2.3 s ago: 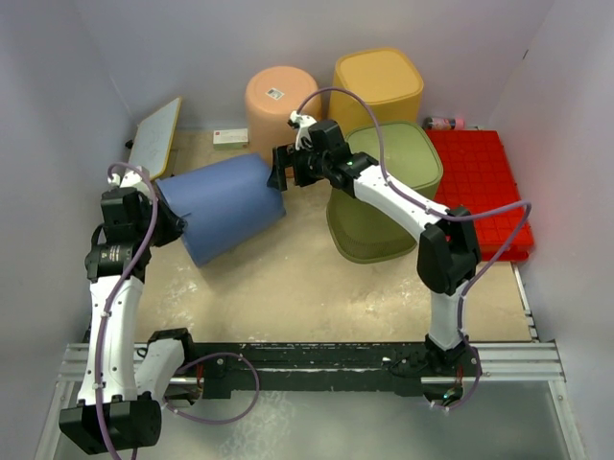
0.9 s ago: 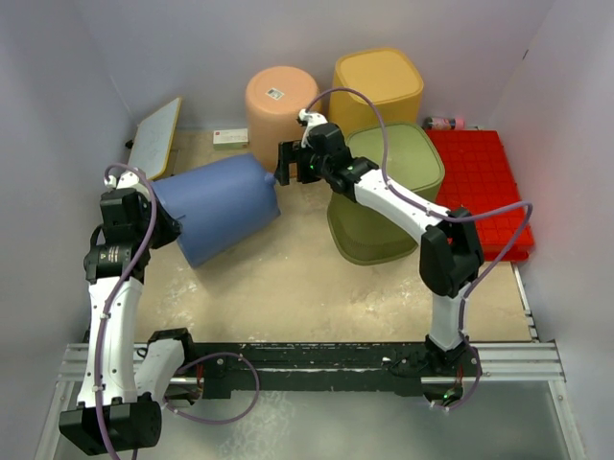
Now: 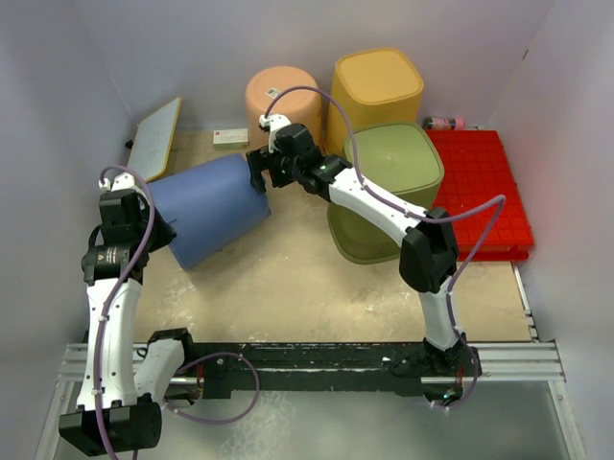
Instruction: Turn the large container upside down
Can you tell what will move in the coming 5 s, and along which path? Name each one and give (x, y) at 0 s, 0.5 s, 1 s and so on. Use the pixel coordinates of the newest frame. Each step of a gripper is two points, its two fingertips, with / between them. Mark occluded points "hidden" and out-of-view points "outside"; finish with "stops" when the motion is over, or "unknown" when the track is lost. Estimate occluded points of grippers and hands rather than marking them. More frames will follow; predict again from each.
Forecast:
large blue bucket: (206, 208) (202, 208) (201, 207) (201, 207) (202, 204) (203, 201) (205, 197) (206, 197) (218, 197) (237, 196) (250, 193)
robot's left gripper: (167, 229)/(169, 228) (166, 230)/(168, 230) (167, 230)/(169, 229) (167, 231)/(169, 230) (171, 233)/(173, 232) (190, 218)/(191, 217) (164, 219)/(186, 206) (173, 211)/(185, 199) (203, 198)/(203, 197) (231, 194)/(231, 193) (228, 207)/(227, 206)
robot's right gripper: (252, 183)/(280, 169) (242, 192)/(268, 179) (234, 184)/(260, 174) (231, 187)/(254, 178) (237, 185)/(258, 177) (217, 190)/(232, 175) (234, 194)/(257, 180) (245, 190)/(270, 173) (261, 184)/(287, 169) (267, 181)/(293, 167) (268, 182)/(294, 168)

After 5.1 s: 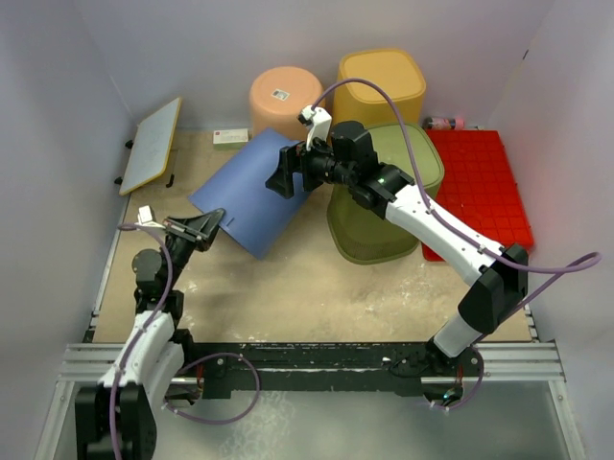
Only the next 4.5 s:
large blue bucket: (252, 193) (247, 192) (245, 191) (245, 191) (245, 191) (244, 189) (242, 187) (224, 191) stops
robot's left gripper: (222, 211)/(222, 210) (218, 216)/(218, 215) (215, 217)/(215, 216) (215, 220)/(215, 219) (215, 220)/(215, 219) (217, 220)/(217, 219) (223, 246)/(227, 237) (202, 247)/(215, 230) (133, 199)/(161, 180) (164, 144)/(191, 133)
robot's right gripper: (268, 182)/(294, 168) (268, 183)/(294, 169) (264, 170)/(292, 157) (260, 141)/(290, 133) (253, 148)/(280, 142) (260, 149)/(285, 142) (252, 153)/(272, 142) (240, 175)/(259, 160) (324, 148)/(363, 136) (432, 128)/(474, 137)

